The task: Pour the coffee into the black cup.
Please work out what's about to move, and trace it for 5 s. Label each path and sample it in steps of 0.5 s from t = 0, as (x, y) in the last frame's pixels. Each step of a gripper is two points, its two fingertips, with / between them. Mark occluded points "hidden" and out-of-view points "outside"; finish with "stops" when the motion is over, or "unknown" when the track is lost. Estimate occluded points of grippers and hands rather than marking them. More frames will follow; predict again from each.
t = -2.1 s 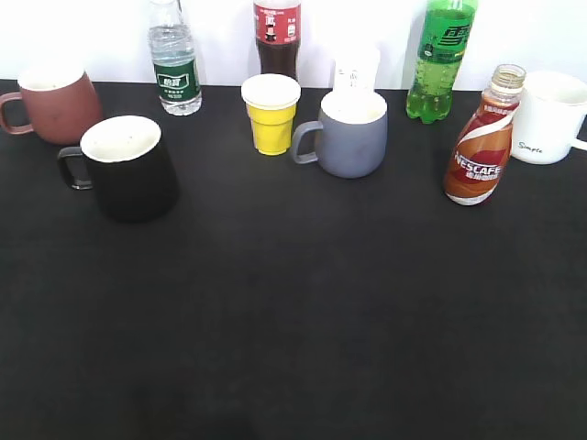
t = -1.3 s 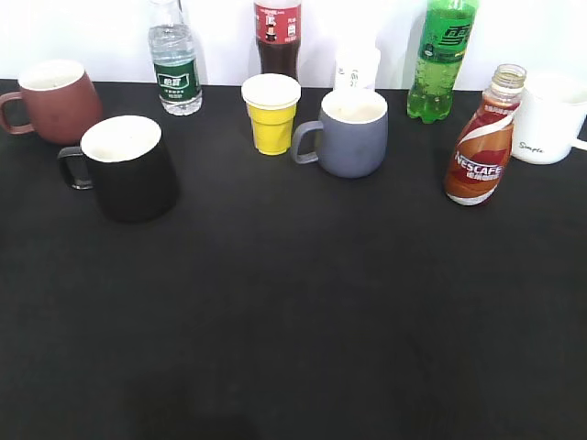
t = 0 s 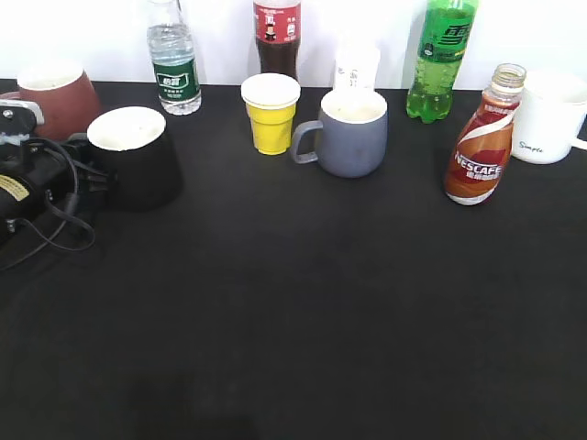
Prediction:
black mug: (131, 159) (157, 152) (169, 151) (170, 155) (170, 155) (188, 170) (331, 183) (389, 186) (393, 202) stops
Nescafe coffee bottle: (482, 139) (482, 139) (482, 139) (483, 139) (484, 134) (493, 105) (496, 20) (488, 51) (482, 66) (482, 70) (482, 72)
robot's left gripper: (88, 144)/(93, 144) (115, 106)/(119, 108) (130, 119)/(134, 120) (130, 119)/(134, 120) (130, 119)/(134, 120) (148, 126)/(151, 128) (315, 134)/(319, 137) (349, 117)/(353, 120) (358, 129)/(362, 133) stops
robot's right gripper: outside outside outside (490, 193)/(541, 189) (440, 160)/(481, 153) (436, 157)/(471, 149) (431, 62)/(474, 9) (440, 76)/(467, 5) (454, 75)/(472, 6) stops

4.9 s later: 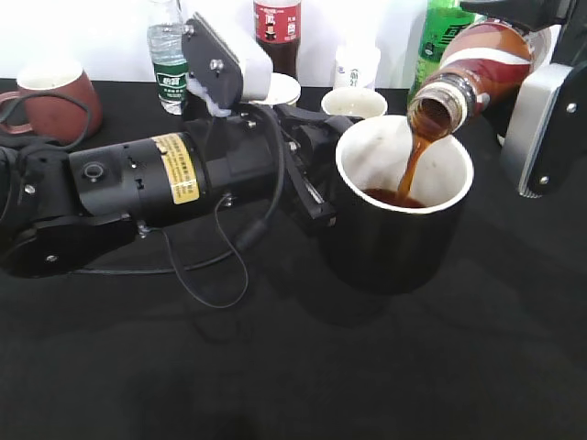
black mug: (393, 203) (393, 206) (386, 196) (334, 157) (166, 112) (163, 159) (162, 157) stops
Nescafe coffee bottle: (482, 71) (482, 74) (490, 57) (511, 24) (531, 38) (527, 47) (504, 88) (481, 129) (480, 137) stops
robot's left gripper: (359, 130)/(362, 133) (358, 132)/(362, 135) (356, 134)/(360, 138) (293, 76)/(297, 78) (125, 68)/(129, 69) (122, 133)/(125, 133) (73, 151)/(99, 153) (39, 86)/(69, 93) (42, 90)/(72, 98) (32, 175)/(63, 179) outside
robot's right gripper: (456, 74)/(471, 7) (458, 72)/(471, 5) (456, 71)/(475, 2) (447, 69)/(492, 34) (467, 65)/(514, 46) (467, 65)/(514, 47) (459, 86)/(504, 72) (438, 162)/(478, 156) (445, 168)/(490, 162) (513, 198)/(569, 195) outside

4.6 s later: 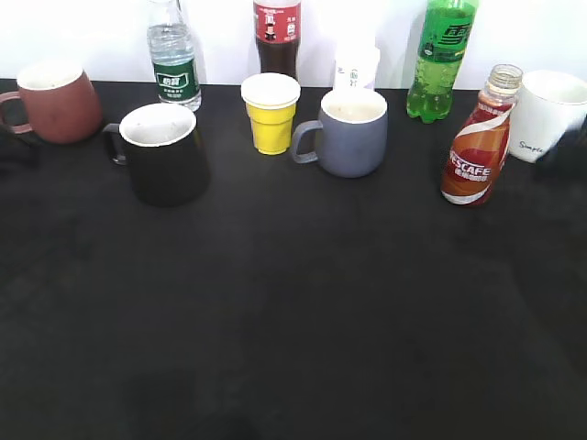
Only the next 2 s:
robot's left gripper: outside/(28, 150) outside stops
robot's right gripper: (546, 166)/outside outside stops

